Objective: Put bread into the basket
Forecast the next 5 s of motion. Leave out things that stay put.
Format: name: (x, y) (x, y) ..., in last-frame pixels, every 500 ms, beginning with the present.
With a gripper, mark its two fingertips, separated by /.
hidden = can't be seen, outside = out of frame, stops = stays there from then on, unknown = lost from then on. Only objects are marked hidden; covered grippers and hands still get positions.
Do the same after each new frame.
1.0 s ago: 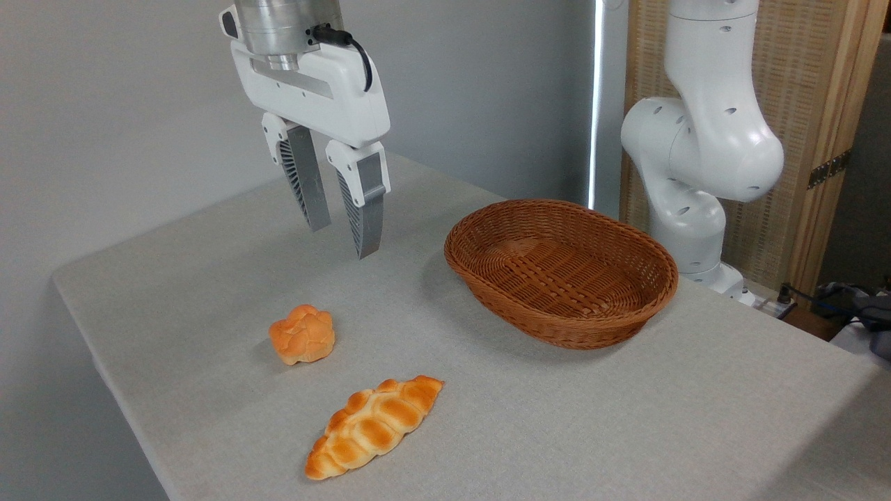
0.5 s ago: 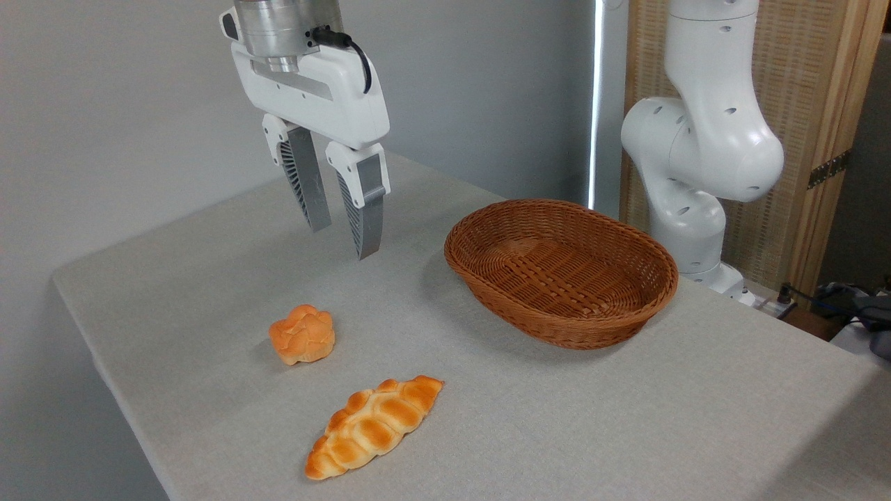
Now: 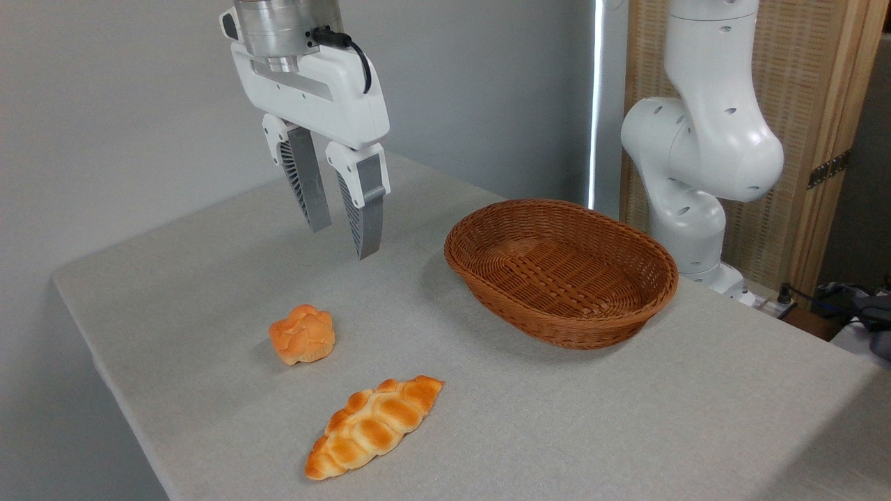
small round bread roll: (302, 334) (302, 334) (302, 334) (302, 334) (299, 336) (294, 338) (290, 340) (288, 340) (309, 285) (403, 235) (484, 209)
robot gripper: (319, 228)/(368, 255) (303, 228)/(348, 256) (280, 250)/(312, 282) (281, 269)/(306, 302) (282, 287)/(303, 319) (281, 305)/(298, 335) (280, 323)/(294, 351) (284, 331)/(288, 340) (303, 274)/(308, 283) (398, 225)/(404, 231) (478, 200)/(485, 207)

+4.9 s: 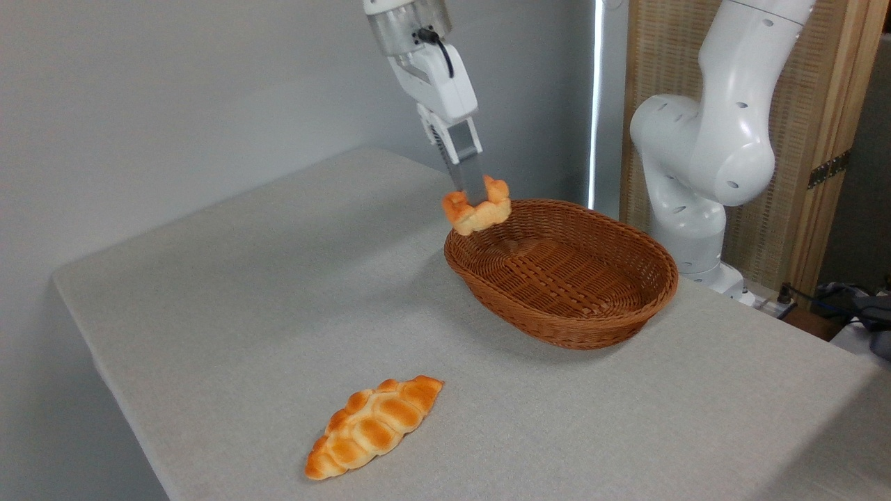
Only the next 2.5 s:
small round bread roll: (477, 206) (510, 221) (517, 225) (528, 255) stops
robot gripper: (472, 196)/(479, 203) (504, 213)/(508, 220) (511, 217)/(515, 225) (495, 206)/(510, 227) (430, 192)/(454, 214) (347, 195)/(388, 223)

